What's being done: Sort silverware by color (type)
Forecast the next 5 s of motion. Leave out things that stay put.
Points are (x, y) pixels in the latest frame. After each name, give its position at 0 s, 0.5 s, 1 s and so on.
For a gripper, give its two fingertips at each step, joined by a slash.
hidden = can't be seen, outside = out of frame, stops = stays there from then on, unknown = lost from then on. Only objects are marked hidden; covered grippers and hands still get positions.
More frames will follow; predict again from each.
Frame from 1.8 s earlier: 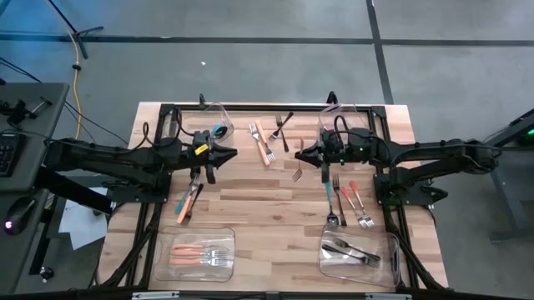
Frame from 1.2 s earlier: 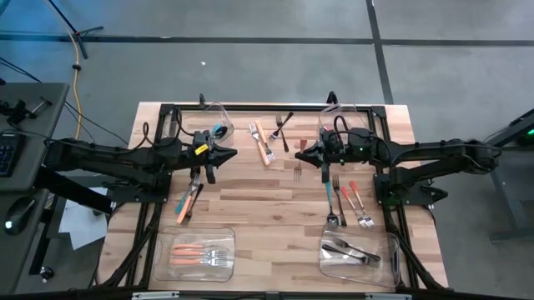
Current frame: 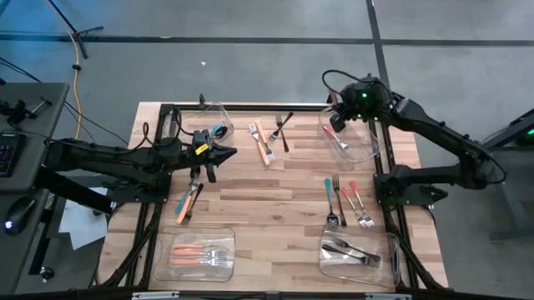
red-handled fork: (335, 109) (339, 129) (342, 137) (344, 140) stops
robot's right gripper: (333, 107)/(333, 107) (339, 124)/(339, 124) (344, 135)/(344, 135) (344, 131)/(344, 131) (345, 138)/(345, 138) (345, 137)/(345, 137) (345, 137)/(345, 137) (342, 138)/(347, 136) (343, 138)/(347, 135) (330, 119)/(334, 116) (309, 139)/(309, 136)

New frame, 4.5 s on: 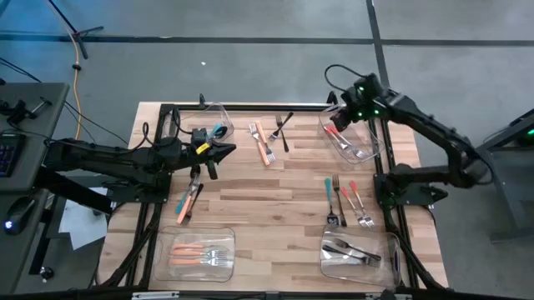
robot's left gripper: (236, 146)/(236, 146) (237, 150)/(237, 150) (237, 150)/(237, 150) (237, 150)/(237, 150) (237, 150)/(237, 150) (244, 154)/(244, 154) (255, 160)/(254, 164) (264, 160)/(261, 168) (266, 159)/(263, 165) (265, 157)/(262, 163) (265, 168)/(262, 173)
robot's right gripper: (330, 119)/(334, 116) (309, 139)/(309, 136) (304, 150)/(304, 144) (304, 151)/(304, 145) (304, 151)/(304, 146) (304, 152)/(304, 147) (304, 152)/(304, 146) (304, 149)/(304, 144) stops

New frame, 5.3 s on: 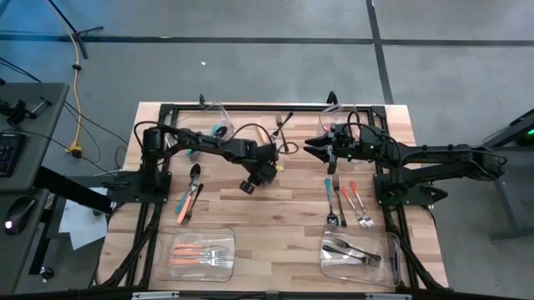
peach-handled fork: hidden hidden hidden (255, 165) (255, 166) (254, 167) (256, 162) (258, 157) (257, 157) (249, 156) (247, 161)
robot's left gripper: (267, 178)/(263, 183) (267, 186)/(264, 191) (265, 184)/(260, 189) (265, 178)/(258, 185) (261, 176)/(254, 183) (258, 179)/(254, 183) (258, 178)/(257, 180) (267, 164)/(266, 166) (264, 151)/(264, 153) (251, 143)/(251, 145) (251, 143)/(251, 145)

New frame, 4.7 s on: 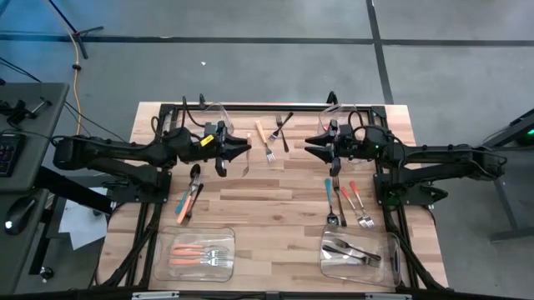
peach-handled fork: (248, 155) (246, 164) (203, 227) (199, 245) stops
robot's left gripper: (251, 142)/(251, 144) (251, 157)/(251, 159) (214, 220)/(213, 222) (212, 245)/(211, 248) (210, 250)/(209, 253) (210, 248)/(209, 257) (203, 239)/(202, 251) (230, 165)/(233, 177) (249, 151)/(250, 161) (250, 142)/(251, 152) (250, 142)/(251, 152)
robot's right gripper: (305, 147)/(305, 141) (305, 147)/(305, 141) (304, 148)/(304, 142) (304, 149)/(304, 143) (304, 150)/(304, 144) (304, 150)/(304, 144) (304, 150)/(304, 144) (304, 149)/(304, 143) (306, 149)/(305, 144) (306, 151)/(305, 145) (309, 164)/(311, 160)

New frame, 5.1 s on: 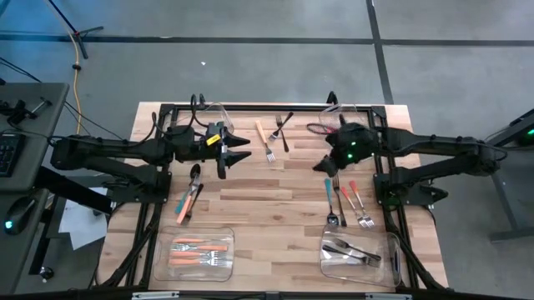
teal-handled spoon: (330, 203) (330, 203) (331, 204) (331, 204) (331, 205) (318, 197) (286, 177) (267, 154) stops
robot's left gripper: (250, 142)/(251, 152) (250, 142)/(251, 152) (250, 143)/(251, 152) (250, 143)/(251, 153) (250, 142)/(251, 152) (250, 142)/(251, 152) (249, 139)/(251, 148) (248, 132)/(250, 139) (250, 137)/(251, 147) (250, 140)/(251, 150) (267, 144)/(268, 154)
robot's right gripper: (314, 169)/(317, 167) (332, 198)/(338, 197) (329, 205)/(335, 204) (330, 207)/(335, 205) (333, 205)/(333, 205) (332, 206)/(332, 206) (286, 180)/(286, 180) (265, 151)/(265, 151) (264, 162)/(264, 162) (263, 157)/(263, 157) (263, 157)/(263, 157)

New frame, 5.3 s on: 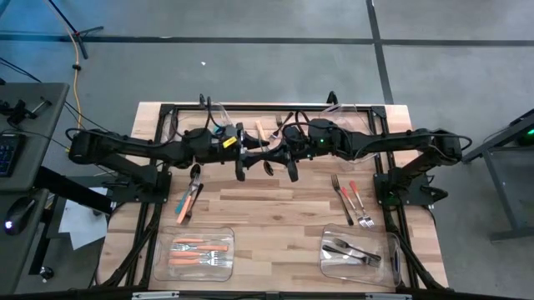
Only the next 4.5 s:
teal-handled spoon: (264, 157) (265, 156) (263, 155) (260, 155) (246, 156) (232, 156) (232, 156) (232, 156) (232, 156) (227, 130)
robot's left gripper: (270, 144)/(271, 152) (270, 146)/(270, 146) (270, 145)/(270, 146) (270, 147)/(270, 147) (253, 149)/(253, 149) (237, 146)/(237, 146) (237, 146)/(237, 146) (237, 146)/(237, 146) (237, 146)/(237, 146) (233, 124)/(234, 125)
robot's right gripper: (263, 157)/(263, 157) (263, 157)/(263, 156) (263, 159)/(263, 153) (264, 159)/(265, 147) (296, 160)/(298, 148) (303, 154)/(304, 145) (304, 156)/(304, 146) (304, 152)/(304, 152) stops

